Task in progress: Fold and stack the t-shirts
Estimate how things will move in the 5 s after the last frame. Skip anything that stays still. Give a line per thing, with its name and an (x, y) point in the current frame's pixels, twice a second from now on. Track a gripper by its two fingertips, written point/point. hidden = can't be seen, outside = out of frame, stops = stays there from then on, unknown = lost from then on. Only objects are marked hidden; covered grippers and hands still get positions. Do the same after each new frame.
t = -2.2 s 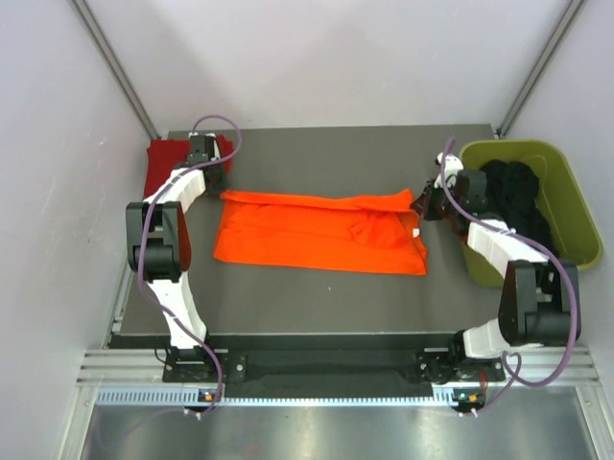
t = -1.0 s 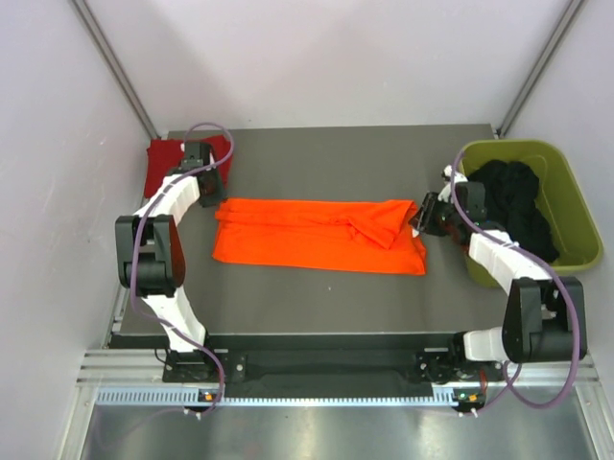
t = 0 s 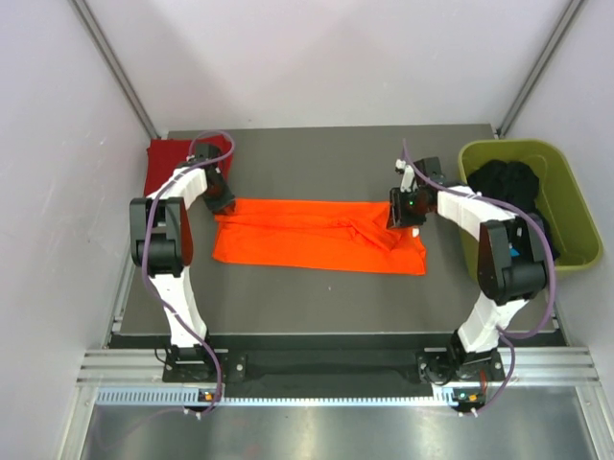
robot's left gripper: (226, 214)/(232, 211) (225, 216)/(230, 213) (225, 216)/(230, 214) (224, 217)/(229, 214) (218, 225)/(226, 221) (220, 224)/(229, 219) (233, 218)/(241, 213) (234, 214)/(242, 209) stops
robot's right gripper: (389, 227)/(397, 227) (391, 241)/(400, 240) (391, 240)/(396, 240) (402, 224)/(402, 224) (410, 236)/(410, 236) (407, 233)/(417, 228) (362, 223)/(372, 215) (361, 229)/(367, 224) (368, 229)/(368, 229) (359, 263)/(363, 260) (401, 227)/(412, 226)

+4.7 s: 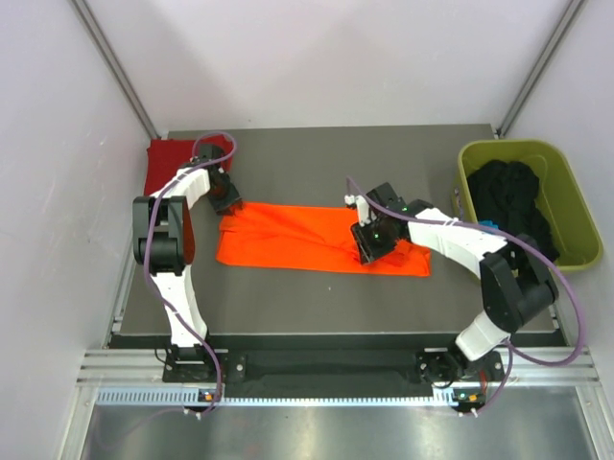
robot's left gripper: (231, 214)/(240, 209) (230, 213)/(238, 208) (229, 213)/(238, 208) (228, 214)/(237, 208) (225, 213)/(235, 207) (224, 212)/(236, 205) (228, 198)/(242, 188) (235, 201)/(249, 192) (236, 201)/(250, 191) (239, 208)/(253, 198) (269, 218)/(282, 211)
robot's right gripper: (364, 260)/(371, 257) (416, 222)/(427, 223) (410, 220)/(421, 222) (413, 215)/(413, 215) (413, 193)/(413, 193) (405, 192)/(417, 192) (355, 223)/(363, 210) (359, 229)/(363, 214) (352, 228)/(353, 224) (348, 245)/(354, 237) (362, 212)/(372, 211)

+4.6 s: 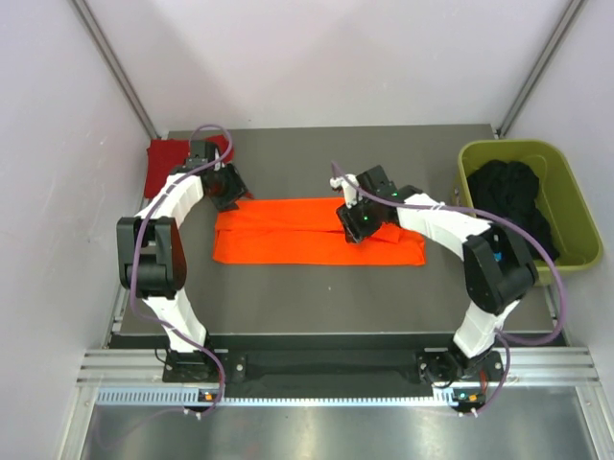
orange t-shirt: (320, 230) (320, 230) (320, 230) (320, 230) (320, 230) (320, 230) (320, 230) (320, 230) (325, 220) (330, 210) (335, 201)
robot's left gripper: (239, 207)/(253, 197) (301, 224)/(315, 219) (340, 241)/(355, 235) (346, 240)/(361, 232) (356, 233)/(358, 232) (347, 242)/(347, 242) (334, 244)/(340, 242) (292, 215)/(303, 211) (246, 222)/(258, 215) (252, 232)/(265, 226) (296, 264)/(308, 263)
robot's right gripper: (348, 239)/(357, 232) (381, 209)/(392, 209) (391, 219)/(403, 220) (390, 232)/(398, 233) (391, 227)/(398, 227) (396, 245)/(404, 244) (395, 241)/(403, 241) (395, 249)/(402, 250) (400, 226)/(408, 227) (402, 181)/(411, 183) (399, 170)/(411, 172)

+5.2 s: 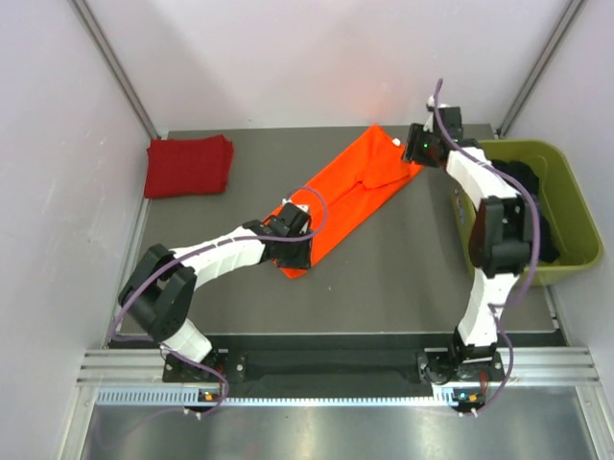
orange t-shirt: (335, 201) (335, 201) (342, 211) (342, 211) (342, 211) (343, 211) (343, 212) (351, 225) (354, 230) (355, 232) (358, 236)
robot's left gripper: (298, 267)/(310, 268) (295, 272)/(302, 273) (323, 290)/(325, 290) (333, 281)/(346, 282) (247, 240)/(262, 236) (250, 251)/(264, 249) (257, 257)/(263, 256) (274, 280)/(290, 278) (285, 301)/(298, 299) (288, 303)/(293, 302) (298, 306)/(298, 306)
robot's right gripper: (403, 158)/(418, 161) (415, 154)/(433, 157) (419, 179)/(439, 182) (416, 211)/(435, 215) (330, 268)/(346, 273) (313, 282)/(327, 289) (322, 287)/(322, 287) (362, 308)/(362, 308) (368, 316)/(368, 316) (369, 317)/(369, 317) (373, 322)/(373, 322)

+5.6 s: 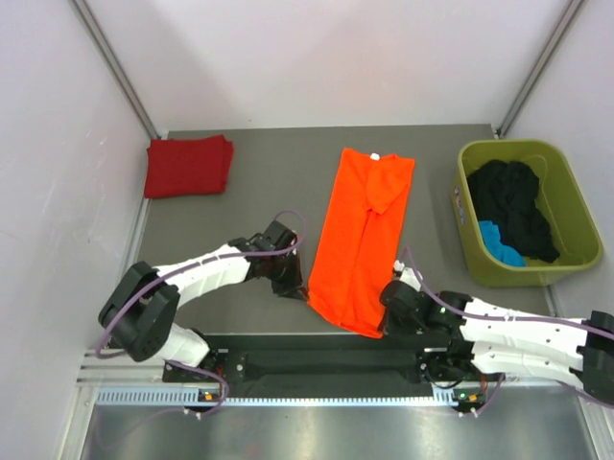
orange t-shirt: (362, 241) (363, 222) (366, 212) (366, 207) stops
robot's left gripper: (308, 298)/(308, 298) (325, 245)/(325, 245) (329, 204)/(329, 204) (334, 199)/(334, 199) (336, 188)/(337, 188) (314, 180)/(321, 177) (348, 207)/(351, 207) (335, 187)/(340, 186) (314, 207)/(322, 205) (314, 236)/(322, 235) (320, 241)/(320, 241)
robot's right gripper: (381, 327)/(381, 327) (397, 276)/(397, 276) (403, 233)/(403, 233) (402, 220)/(402, 220) (400, 212)/(401, 212) (405, 202)/(414, 203) (397, 220)/(399, 220) (395, 208)/(398, 208) (394, 197)/(405, 198) (399, 220)/(413, 221) (400, 236)/(414, 236)

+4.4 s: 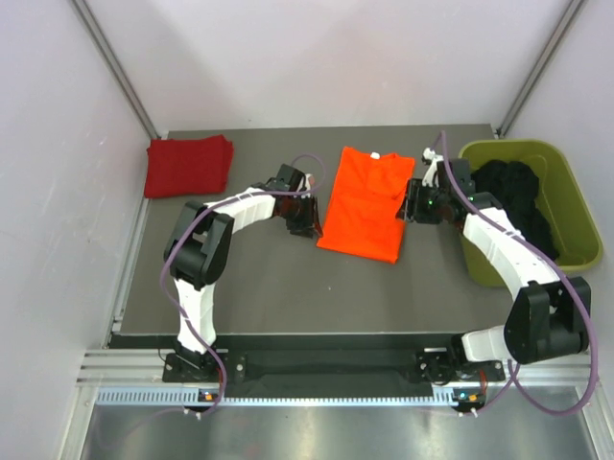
orange t-shirt: (366, 205) (366, 205) (366, 205) (366, 205) (366, 206) (366, 208) (355, 225) (351, 231) stops
robot's left gripper: (313, 236)/(322, 235) (319, 241)/(319, 241) (320, 240)/(320, 240) (317, 244)/(317, 243) (315, 238)/(322, 237) (322, 245)/(322, 245) (312, 276)/(312, 276) (309, 275)/(314, 274) (311, 274)/(311, 274) (309, 280)/(310, 280) (306, 262)/(312, 261)
robot's right gripper: (399, 215)/(412, 216) (400, 234)/(414, 234) (401, 235)/(415, 236) (403, 235)/(416, 236) (403, 235)/(416, 236) (403, 239)/(417, 240) (400, 267)/(413, 270) (383, 291)/(394, 293) (388, 289)/(398, 291) stops

